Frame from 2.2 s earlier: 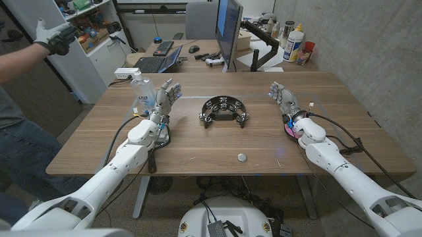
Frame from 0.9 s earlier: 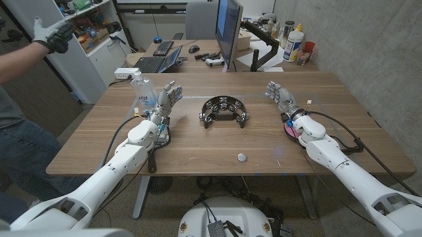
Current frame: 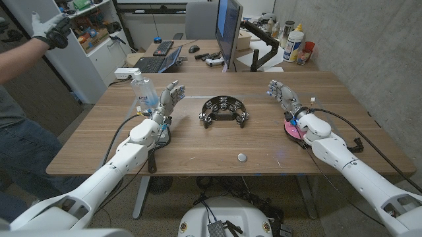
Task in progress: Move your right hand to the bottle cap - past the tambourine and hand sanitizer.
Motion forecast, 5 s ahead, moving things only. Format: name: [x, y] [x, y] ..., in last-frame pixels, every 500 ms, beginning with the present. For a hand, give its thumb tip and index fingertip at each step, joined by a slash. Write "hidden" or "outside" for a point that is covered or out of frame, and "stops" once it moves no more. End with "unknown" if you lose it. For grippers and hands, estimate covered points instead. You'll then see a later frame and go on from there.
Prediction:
right robot hand: [278, 88]/[272, 81] [280, 88]/[273, 80] [283, 87]/[275, 79] [286, 87]/[277, 79] [286, 86]/[277, 78] [284, 86]/[275, 77] [281, 86]/[271, 77] [279, 87]/[268, 77] [276, 87]/[264, 78] [274, 88]/[263, 80] [271, 89]/[260, 81]
gloved human hand: [34, 13]/[63, 14] [33, 11]/[62, 11] [32, 9]/[60, 7] [29, 7]/[56, 4] [23, 5]/[51, 1] [14, 6]/[43, 0] [6, 5]/[33, 0] [2, 6]/[27, 0] [0, 8]/[21, 0] [0, 13]/[17, 0] [0, 19]/[11, 0]

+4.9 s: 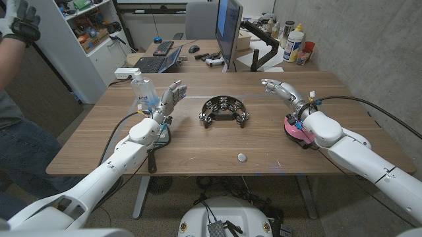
right robot hand: [272, 88]/[261, 80] [269, 89]/[258, 82] [265, 90]/[255, 83] [259, 92]/[253, 85] [251, 94]/[249, 87] [246, 97]/[246, 89] [241, 99]/[244, 90] [237, 101]/[241, 91] [234, 104]/[238, 94] [230, 108]/[236, 97] [232, 112]/[234, 100]
gloved human hand: [0, 18]/[12, 0] [0, 21]/[7, 0] [0, 24]/[2, 0] [0, 28]/[0, 2] [0, 32]/[0, 6] [0, 37]/[0, 11] [0, 41]/[0, 15] [0, 43]/[0, 18] outside outside outside

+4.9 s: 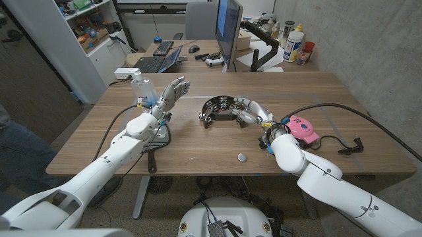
right robot hand: [232, 111]/[234, 99] [229, 115]/[232, 103] [224, 117]/[231, 106] [223, 119]/[230, 109] [222, 122]/[229, 113] [221, 125]/[229, 116] [220, 129]/[230, 120] [219, 133]/[231, 124] [218, 136]/[231, 128] [218, 138]/[231, 131] [218, 139]/[231, 133]

